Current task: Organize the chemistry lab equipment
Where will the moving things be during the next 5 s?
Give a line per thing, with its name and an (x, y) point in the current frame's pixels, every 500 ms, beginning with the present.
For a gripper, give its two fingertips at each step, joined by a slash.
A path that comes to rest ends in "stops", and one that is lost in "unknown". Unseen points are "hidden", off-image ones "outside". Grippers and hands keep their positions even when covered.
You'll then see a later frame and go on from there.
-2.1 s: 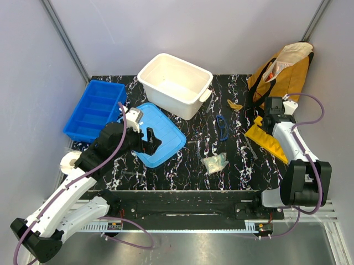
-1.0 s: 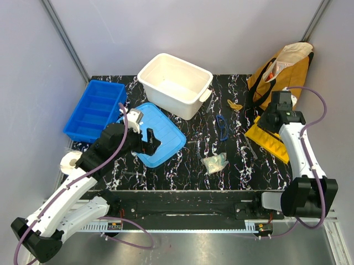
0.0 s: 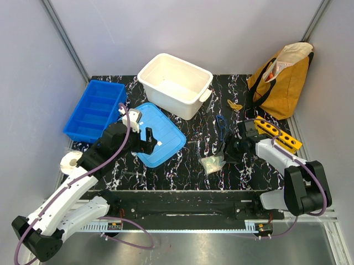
small clear plastic bag: (213, 164) (214, 165) (216, 147) (205, 100) (186, 77) hidden hidden hidden hidden hidden hidden
robot's left gripper: (138, 135)/(156, 141) (137, 135)/(155, 140) (135, 134)/(153, 140) (135, 134)/(153, 139) (133, 134)/(152, 139) (133, 134)/(152, 139) (131, 134)/(150, 139) (125, 136)/(145, 139) stops
robot's right gripper: (215, 155)/(225, 161) (218, 160)/(224, 163) (223, 149)/(224, 149) (212, 93)/(213, 93) (191, 77)/(192, 77) (187, 73)/(191, 76) (196, 90)/(204, 93) (221, 123)/(232, 124) (219, 126)/(231, 127) (220, 127)/(231, 127) (224, 126)/(228, 126)

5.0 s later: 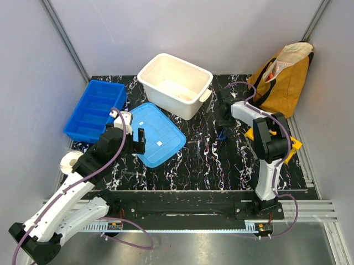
blue safety glasses: (222, 127) (225, 108) (209, 72) (190, 69) (179, 77) (182, 88) (184, 91) stops
robot's right gripper: (224, 126)/(228, 126) (226, 107)/(230, 108) (210, 73)/(213, 73) (189, 68)/(192, 66) (179, 78)/(182, 76) (180, 79)/(187, 75) (201, 61)/(211, 58) (232, 90)/(242, 90) (230, 106)/(238, 104) (232, 103)/(240, 102) (232, 105)/(238, 105)

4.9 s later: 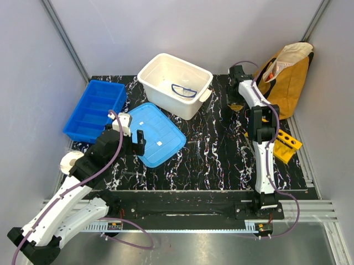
tan rubber tubing: (235, 106) (235, 107) (235, 100) (230, 89) (205, 72) (174, 76) hidden hidden hidden hidden hidden
robot's left gripper: (125, 136)/(145, 140) (126, 136)/(145, 140) (126, 136)/(145, 141) (125, 136)/(145, 140) (124, 136)/(144, 140) (124, 136)/(143, 140) (124, 136)/(144, 140) (125, 136)/(144, 140) (133, 141)/(151, 145) (154, 156)/(167, 162) (161, 157)/(171, 162)
robot's right gripper: (231, 105)/(239, 104) (231, 107)/(235, 107) (234, 110)/(234, 110) (232, 85)/(232, 85) (204, 67)/(204, 67) (170, 67)/(172, 67) (170, 72)/(177, 73) (187, 78)/(197, 78) (199, 112)/(209, 112) (207, 122)/(215, 123) (210, 126)/(218, 127)

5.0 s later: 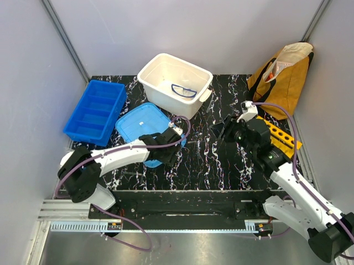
light blue lid: (151, 135) (151, 135) (146, 139) (146, 136) (155, 132) (162, 132) (162, 138) (162, 138) (158, 140) (152, 141) (159, 139)
robot's left gripper: (161, 157)/(171, 162) (163, 161)/(170, 165) (167, 162)/(167, 162) (170, 156)/(170, 156) (176, 146)/(176, 146) (173, 149)/(173, 149) (170, 156)/(170, 156) (170, 157)/(170, 157) (168, 157)/(168, 157) (166, 157)/(166, 157) (157, 133)/(165, 139)
robot's right gripper: (211, 126)/(219, 127) (216, 125)/(224, 125) (217, 125)/(225, 126) (214, 129)/(222, 129) (207, 132)/(215, 130) (199, 136)/(207, 123) (193, 145)/(195, 128) (178, 153)/(174, 137) (171, 145)/(169, 140) (171, 147)/(170, 146) (177, 150)/(176, 148)

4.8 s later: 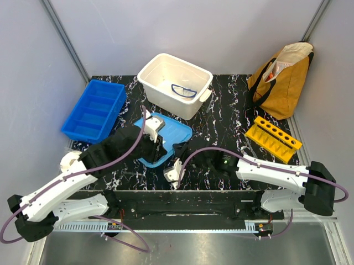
light blue lid: (157, 139) (161, 141) (153, 121) (151, 95) (174, 63) (169, 60) (171, 64) (173, 68) (176, 70) (176, 74) (180, 75)
robot's left gripper: (163, 149)/(167, 151) (136, 120)/(154, 126) (116, 115)/(139, 119) (106, 114)/(129, 115) (113, 106)/(132, 105) (116, 98)/(134, 96) (122, 94)/(139, 92) (128, 95)/(144, 93) (135, 93)/(149, 92) (132, 82)/(147, 80) (142, 85)/(155, 84)
robot's right gripper: (174, 147)/(173, 146) (178, 149)/(178, 147) (175, 140)/(175, 139) (170, 112)/(171, 110) (182, 75)/(183, 75) (179, 65)/(180, 65) (185, 65)/(185, 66) (194, 74)/(194, 74) (199, 76)/(199, 77) (196, 83)/(196, 84) (202, 83)/(202, 84)

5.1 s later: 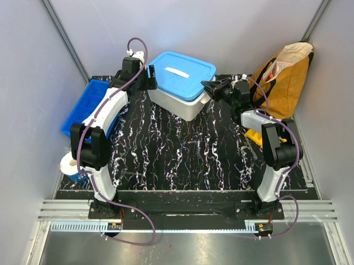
robot's left gripper: (143, 85)/(156, 84) (145, 77)/(158, 76) (158, 79)/(170, 79) (160, 80)/(172, 80) (160, 80)/(172, 79) (160, 80)/(172, 79) (161, 80)/(172, 80) (161, 80)/(173, 80) (163, 81)/(174, 81) (159, 75)/(175, 76) (139, 77)/(154, 75)
robot's right gripper: (202, 83)/(202, 85) (204, 86)/(205, 92) (211, 78)/(218, 87) (208, 85)/(217, 96) (205, 88)/(212, 100) (201, 87)/(206, 99) (202, 90)/(205, 98) (204, 89)/(209, 95) (206, 90)/(210, 94) (207, 90)/(211, 93) (208, 88)/(212, 91)

